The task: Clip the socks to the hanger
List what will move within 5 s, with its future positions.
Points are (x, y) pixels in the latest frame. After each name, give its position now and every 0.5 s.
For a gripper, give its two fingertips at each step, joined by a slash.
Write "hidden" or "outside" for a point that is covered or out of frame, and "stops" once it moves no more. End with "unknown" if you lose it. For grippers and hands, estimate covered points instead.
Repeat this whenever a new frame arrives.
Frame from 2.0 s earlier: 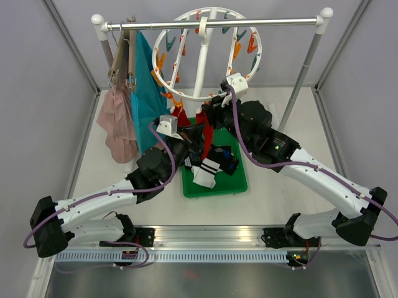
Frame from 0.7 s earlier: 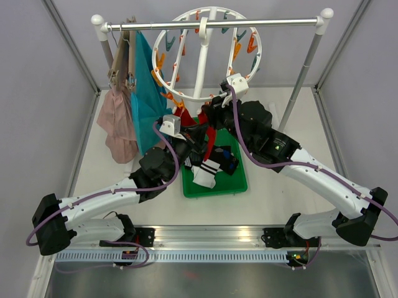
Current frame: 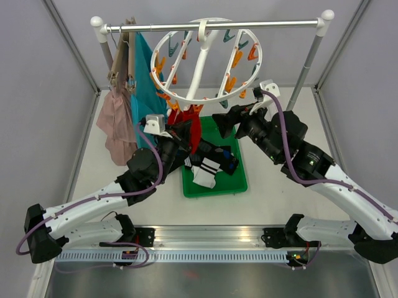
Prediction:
red sock: (195, 129) (175, 122) (175, 122) (179, 123) (182, 125) stops
red sock: (178, 125) (169, 113) (161, 108) (162, 109) stops
white sock with black stripes: (206, 173) (206, 173) (205, 173) (204, 173) (204, 173) (203, 174) (203, 174) (203, 174) (204, 172) (205, 168) (215, 161)
robot's left gripper: (191, 119)/(191, 119) (165, 111)/(165, 111) (159, 110)/(165, 109) (161, 113)/(170, 112) (150, 115)/(160, 115) (154, 120)/(164, 120) (159, 121)/(168, 122) (160, 122)/(170, 124) (162, 123)/(171, 124) (172, 126)/(183, 130) (193, 135)/(204, 143)
robot's right gripper: (214, 114)/(233, 107) (218, 138)/(235, 131) (213, 160)/(225, 155) (213, 166)/(225, 164) (212, 165)/(220, 165) (215, 166)/(215, 166) (214, 166)/(222, 166) (211, 170)/(220, 170) (214, 168)/(215, 168) (214, 161)/(214, 161) (228, 147)/(228, 147)

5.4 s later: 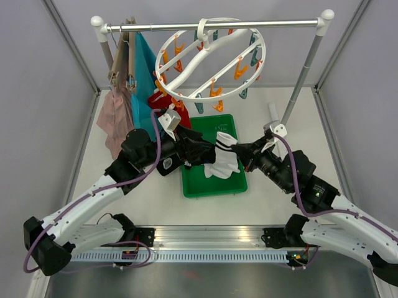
white sock with black stripes: (223, 156) (222, 155) (221, 153) (218, 152) (211, 152) (201, 153) (197, 154) (197, 154) (200, 153) (201, 144) (203, 140)
robot's left gripper: (203, 134)/(211, 144) (212, 136)/(217, 147) (217, 137)/(219, 143) (217, 137)/(219, 143) (216, 140)/(216, 140) (202, 141)/(202, 141) (199, 142)/(199, 142) (199, 142)/(199, 142) (202, 140)/(202, 140) (207, 132)/(207, 132) (207, 129)/(207, 129)
robot's right gripper: (232, 145)/(232, 145) (232, 141)/(232, 141) (228, 139)/(228, 139) (227, 134)/(227, 134) (221, 135)/(229, 130) (216, 124)/(229, 114) (212, 115)/(226, 105) (208, 110)/(223, 99) (212, 103)/(216, 100) stops

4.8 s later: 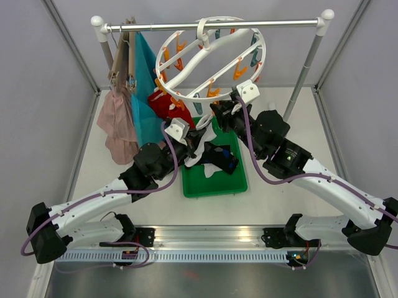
red sock: (182, 122) (182, 121) (181, 121) (181, 120) (180, 120) (182, 119) (167, 114) (166, 105) (171, 114) stops
red sock: (164, 109) (164, 109) (164, 108) (164, 107) (164, 107) (165, 108) (157, 100) (163, 92) (160, 96) (160, 100) (160, 100)
white sock with black stripes: (201, 139) (205, 140) (207, 141) (208, 140) (209, 137) (203, 137) (178, 134) (177, 130) (206, 128) (196, 134) (211, 129)
robot's left gripper: (205, 128)/(205, 128) (209, 129)/(209, 129) (209, 128)/(209, 128) (209, 126)/(209, 126) (210, 123)/(210, 123) (203, 119)/(203, 119) (176, 113)/(176, 113) (159, 112)/(165, 112) (157, 112)/(167, 111) (155, 114)/(165, 114) (155, 115)/(165, 115)
robot's right gripper: (212, 103)/(217, 101) (212, 105)/(216, 103) (213, 104)/(217, 102) (212, 104)/(216, 102) (211, 104)/(215, 102) (207, 111)/(221, 104) (219, 127)/(234, 120) (213, 150)/(226, 145) (223, 164)/(235, 161) (221, 167)/(233, 167) (224, 168)/(236, 169)

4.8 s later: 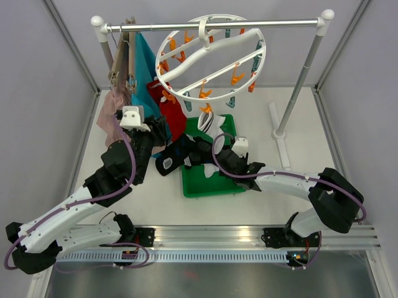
white sock with black stripes: (213, 129) (207, 129) (205, 130) (198, 131) (195, 134) (199, 135) stops
black sock with blue and grey patches: (210, 152) (210, 152) (210, 152) (210, 152) (212, 143) (230, 132) (229, 140) (218, 154) (219, 159) stops
robot's left gripper: (155, 115)/(164, 115) (156, 116)/(165, 116) (156, 117)/(166, 117) (165, 124)/(174, 126) (184, 131)/(191, 136) (198, 123)/(207, 130) (207, 116)/(217, 127) (215, 121)/(224, 136) (217, 126)/(223, 142) (224, 129)/(227, 147) (228, 137)/(229, 142)
robot's right gripper: (223, 167)/(235, 168) (224, 165)/(236, 166) (225, 164)/(233, 165) (230, 163)/(230, 163) (235, 147)/(235, 147) (243, 119)/(243, 119) (240, 114)/(240, 114) (233, 134)/(233, 134) (231, 138)/(231, 138) stops

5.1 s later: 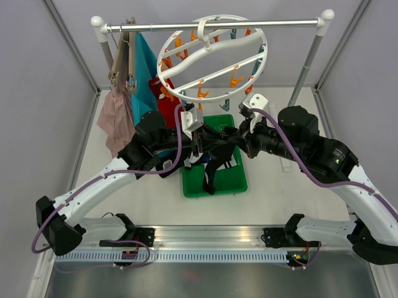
white sock with black stripes: (200, 134) (202, 133) (200, 133) (199, 133) (199, 133) (198, 133) (194, 132) stops
black sock with blue and grey patches: (217, 158) (211, 159) (207, 158) (206, 158) (205, 158) (206, 157) (205, 150) (205, 147) (206, 144) (206, 142) (203, 142)
robot's left gripper: (228, 138)/(229, 140) (222, 141)/(222, 141) (216, 139)/(216, 139) (214, 137)/(214, 137) (214, 139)/(214, 139) (212, 137)/(212, 137) (210, 127)/(210, 127) (208, 123)/(208, 123) (208, 122)/(208, 122) (207, 118)/(207, 118) (204, 117)/(204, 117)
robot's right gripper: (228, 137)/(228, 137) (234, 134)/(246, 122) (219, 124)/(235, 111) (218, 114)/(235, 101) (216, 110)/(232, 97) (218, 106)/(222, 103) (217, 103)/(221, 100) (216, 105)/(220, 102) (214, 105)/(218, 102) (213, 104)/(217, 101) (209, 109)/(222, 102)

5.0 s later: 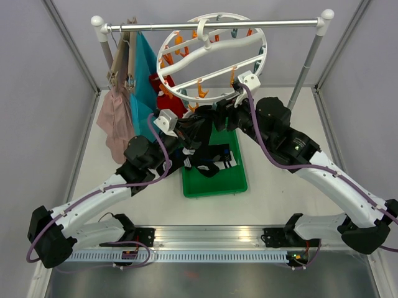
red sock: (172, 110) (162, 92) (167, 87) (175, 86) (172, 83) (173, 84) (175, 85) (175, 86) (174, 86) (173, 85) (170, 86)
red sock: (163, 93) (166, 84) (181, 76) (186, 78) (184, 79) (184, 80) (186, 80) (185, 80) (185, 80) (184, 81) (180, 82)
white sock with black stripes: (191, 131) (188, 126) (175, 119) (175, 116) (175, 114) (177, 115) (178, 116) (178, 116) (178, 116) (179, 115) (182, 116)
black sock with blue and grey patches: (203, 142) (181, 134) (168, 133) (165, 131) (165, 129) (166, 129) (167, 129) (167, 129) (169, 129) (177, 132) (176, 132)
black sock with blue and grey patches: (193, 157) (193, 157) (193, 157) (193, 157) (193, 157) (193, 157) (192, 157) (193, 155) (202, 151) (223, 143) (241, 140)
robot's left gripper: (203, 117)/(203, 117) (178, 104)/(178, 104) (157, 101)/(157, 101) (154, 92)/(154, 92) (157, 94)/(157, 94) (160, 95)/(160, 95) (161, 96)/(161, 96) (161, 96)/(161, 96) (160, 97)/(162, 97) (165, 97)/(168, 97) (170, 100)/(177, 102)
robot's right gripper: (209, 110)/(223, 102) (230, 113)/(248, 106) (223, 138)/(240, 131) (214, 156)/(230, 152) (216, 157)/(231, 160) (218, 155)/(232, 161) (223, 157)/(230, 160) (228, 154)/(228, 154) (231, 136)/(231, 136) (245, 122)/(245, 122) (247, 114)/(247, 114)

